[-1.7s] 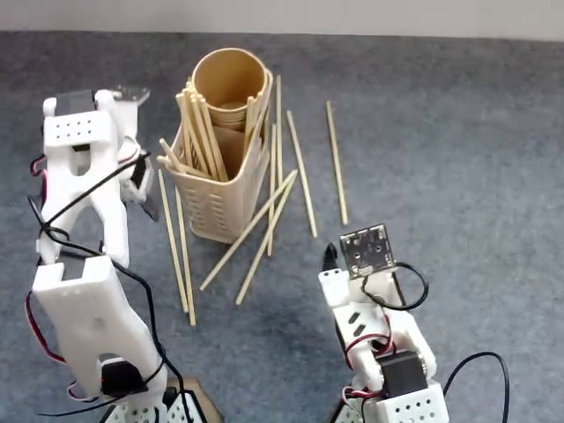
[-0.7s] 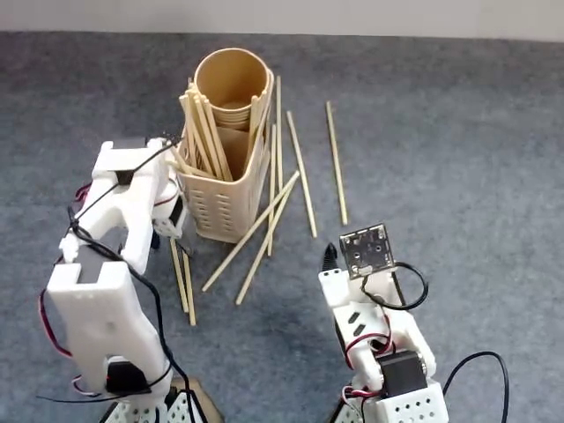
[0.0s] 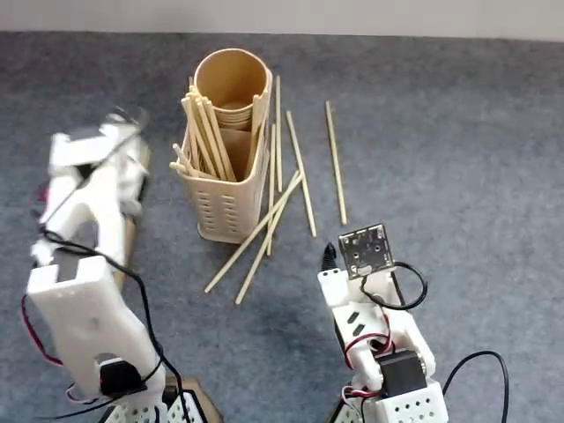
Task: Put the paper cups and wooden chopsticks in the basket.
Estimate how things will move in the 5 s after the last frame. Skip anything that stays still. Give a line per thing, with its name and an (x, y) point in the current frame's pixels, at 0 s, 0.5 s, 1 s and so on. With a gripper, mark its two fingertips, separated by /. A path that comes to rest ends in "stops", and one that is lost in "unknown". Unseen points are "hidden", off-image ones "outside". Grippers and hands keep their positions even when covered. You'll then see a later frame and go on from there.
wooden chopstick: (129, 219) (182, 110) (225, 85) (235, 150) (226, 156) stops
wooden chopstick: (130, 229) (184, 119) (230, 92) (250, 150) stops
wooden chopstick: (302, 174) (302, 174) (302, 174) (302, 174) (302, 174) (302, 174) (305, 174) (317, 172) (272, 110) (217, 74) (222, 109)
wooden chopstick: (337, 162) (337, 162) (337, 162) (337, 162) (337, 162) (337, 162) (332, 161) (327, 161) (327, 163) stops
left gripper: (126, 216)/(136, 217) (177, 89)/(190, 88) (213, 18)/(236, 17) (139, 48)/(178, 53) (35, 131)/(73, 136) (69, 215)/(103, 208) (84, 226)/(116, 215) stops
right gripper: (330, 244)/(367, 236) (330, 244)/(367, 236) (330, 244)/(367, 236) (334, 246)/(370, 238) (338, 230)/(373, 220) (320, 200)/(355, 189) (300, 194)/(331, 184) (316, 180)/(332, 174) (268, 111)/(280, 108) (216, 91)/(227, 86) (242, 137)/(266, 128)

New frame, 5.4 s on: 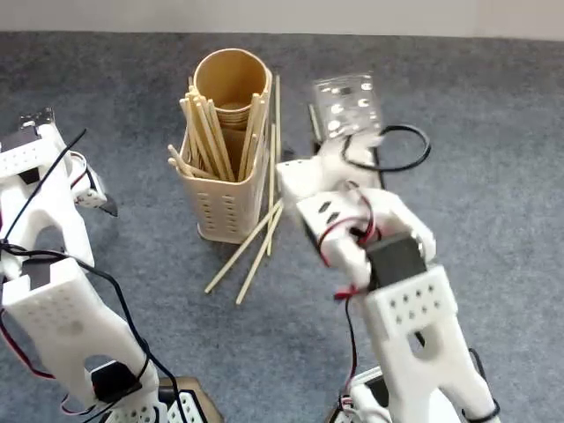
stack of paper cups: (232, 92) (232, 92) (232, 92) (230, 91) (227, 89) (227, 89) (227, 89) (227, 89) (227, 89) (227, 89) (218, 91)
wooden chopstick: (250, 150) (250, 150) (250, 150) (248, 149) (244, 147) (244, 147) (244, 147) (244, 147) (244, 147) (244, 147) (235, 149)
wooden chopstick: (253, 233) (253, 233) (253, 233) (254, 232) (262, 233) (281, 237) (301, 128) (204, 75) (190, 79) (196, 110) (196, 136)
wooden chopstick: (267, 239) (267, 239) (269, 240) (268, 239) (272, 238) (284, 234) (301, 122) (207, 75) (197, 93) (209, 135) (207, 154)
wooden chopstick: (271, 189) (271, 189) (271, 189) (271, 189) (274, 190) (282, 192) stops
wooden chopstick: (279, 133) (279, 133) (279, 133) (279, 133) (286, 134) (301, 136) stops
wooden chopstick: (246, 150) (246, 150) (246, 150) (243, 149) (240, 147) (240, 147) (240, 147) (240, 147) (240, 147) (240, 147) (231, 149)
right gripper: (291, 181)/(330, 167) (284, 216)/(321, 201) (264, 236)/(299, 219) (257, 233)/(293, 216) (262, 224)/(290, 210) (281, 211)/(292, 208) (296, 113)/(307, 110) (179, 2)/(190, 0) (163, 2)/(182, 0) (177, 16)/(210, 8) (193, 63)/(231, 46)

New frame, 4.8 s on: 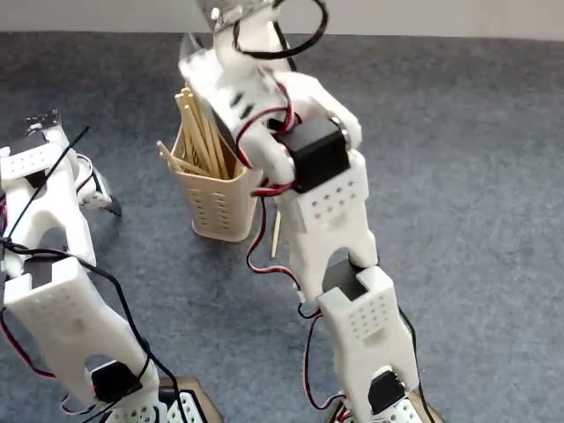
beige plastic basket: (222, 165) (216, 167) (213, 169) (222, 167) (231, 164) (236, 164) (236, 164) (210, 166) (225, 167) stops
stack of paper cups: (227, 89) (204, 93) (189, 95) (202, 93) (216, 90) (224, 89) (225, 89) (183, 93) (217, 91) stops
wooden chopstick: (219, 153) (204, 157) (196, 159) (209, 158) (223, 157) (231, 157) (231, 157) (194, 159) (218, 156) stops
wooden chopstick: (244, 147) (220, 153) (205, 156) (225, 153) (245, 149) (256, 147) (256, 147) (224, 146) (221, 152) (228, 154) (232, 155)
wooden chopstick: (211, 152) (200, 156) (193, 160) (205, 159) (218, 158) (226, 157) (226, 157) (189, 160) (212, 156) stops
wooden chopstick: (240, 147) (217, 153) (203, 156) (221, 153) (240, 150) (251, 148) (251, 148) (219, 148) (222, 153) (233, 153) (240, 153)
left gripper: (87, 226)/(121, 216) (89, 225)/(123, 215) (90, 224)/(124, 215) (89, 223)/(123, 214) (88, 223)/(122, 213) (89, 224)/(124, 214) (90, 224)/(124, 215) (90, 224)/(124, 215) (152, 187)/(186, 189) (148, 177)/(182, 177) (145, 169)/(178, 168)
right gripper: (189, 35)/(227, 19) (199, 104)/(237, 87) (215, 156)/(252, 139) (255, 144)/(292, 131) (295, 131)/(333, 123) (314, 137)/(351, 131) (307, 148)/(344, 141) (257, 181)/(289, 169) (280, 194)/(308, 183) (278, 179)/(308, 169) (276, 173)/(307, 162)

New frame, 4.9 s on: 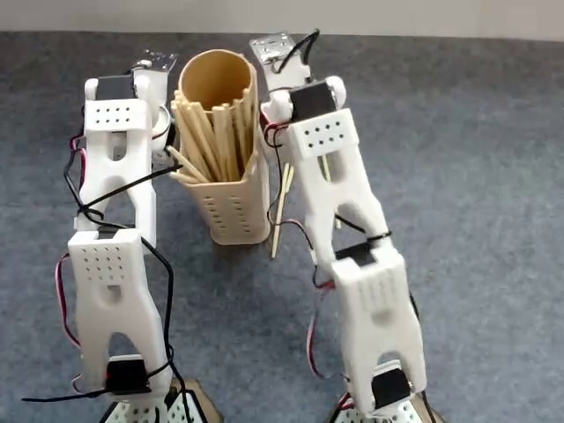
beige plastic basket: (226, 167) (225, 166) (224, 166) (225, 166) (233, 165) (234, 165) (234, 165) (239, 164) (240, 164) (235, 165) (234, 165)
stack of paper cups: (218, 92) (219, 91) (220, 90) (223, 90) (231, 89) (233, 89) (233, 89) (241, 89) (243, 89) (235, 89) (233, 89)
wooden chopstick: (216, 156) (217, 156) (219, 155) (222, 155) (229, 154) (231, 153) (231, 153) (236, 153) (235, 153) (228, 154) (227, 154)
wooden chopstick: (234, 155) (228, 154) (223, 154) (220, 153) (225, 153) (227, 152) (227, 152) (232, 152) (231, 152) (225, 152) (224, 152)
wooden chopstick: (210, 156) (211, 156) (212, 155) (214, 155) (220, 154) (221, 154) (221, 154) (227, 154) (227, 154) (221, 154) (220, 154)
wooden chopstick: (283, 192) (283, 192) (284, 192) (285, 192) (291, 194) (300, 99) (231, 75) (216, 83) (214, 93) (207, 97) (204, 95)
wooden chopstick: (241, 153) (235, 154) (229, 154) (226, 154) (233, 152) (234, 152) (234, 152) (239, 152) (239, 152) (232, 153) (231, 153)
left gripper: (145, 169)/(178, 167) (145, 169)/(178, 168) (145, 169)/(178, 169) (146, 171)/(178, 171) (147, 180)/(179, 181) stops
right gripper: (276, 167)/(308, 157) (274, 193)/(303, 181) (273, 219)/(298, 206) (275, 237)/(296, 224) (293, 223)/(304, 217) (297, 122)/(308, 119) (226, 80)/(237, 75) (219, 111)/(241, 98) (230, 131)/(266, 110) (261, 136)/(305, 115) (305, 173)/(345, 159)

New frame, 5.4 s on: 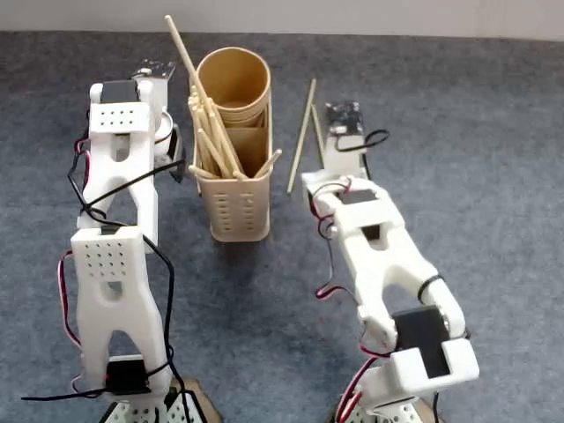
wooden chopstick: (301, 136) (301, 136) (303, 136) (304, 136) (305, 137) (306, 137) (307, 137) (307, 137) (308, 137) (304, 118) (297, 87)
wooden chopstick: (325, 165) (325, 165) (325, 165) (329, 165) (334, 166) (339, 166) (343, 167) stops
right gripper: (313, 204)/(350, 192) (292, 194)/(330, 182) (292, 192)/(327, 181) (295, 188)/(330, 178) (300, 184)/(335, 174) (304, 179)/(339, 170) (296, 185)/(330, 175) (289, 191)/(320, 181) (295, 187)/(316, 180) (294, 168)/(309, 163) (289, 139)/(302, 136)

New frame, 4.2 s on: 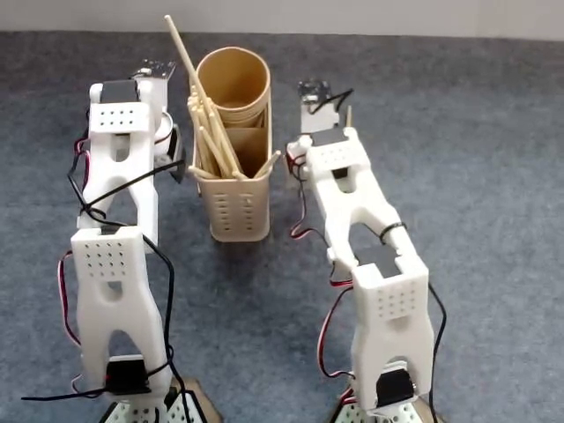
wooden chopstick: (308, 137) (301, 105) (294, 74) (283, 55) (248, 58) (247, 62) (247, 74) (228, 85) (254, 98) (272, 106) (271, 105)
left gripper: (147, 182)/(180, 183) (147, 182)/(180, 183) (147, 182)/(180, 183) (147, 182)/(180, 183) (147, 182)/(180, 183) (147, 182)/(180, 183) (149, 187)/(181, 189) (150, 190)/(182, 192) (150, 189)/(182, 190) (148, 180)/(181, 181) (128, 108)/(161, 109)
right gripper: (297, 185)/(314, 180) (292, 156)/(306, 152) (287, 128)/(299, 125) (277, 95)/(287, 93) (243, 80)/(254, 76) (241, 78)/(254, 75) (243, 101)/(256, 98) (225, 112)/(237, 108) (219, 135)/(256, 112) (286, 148)/(343, 123) (374, 166)/(421, 164)

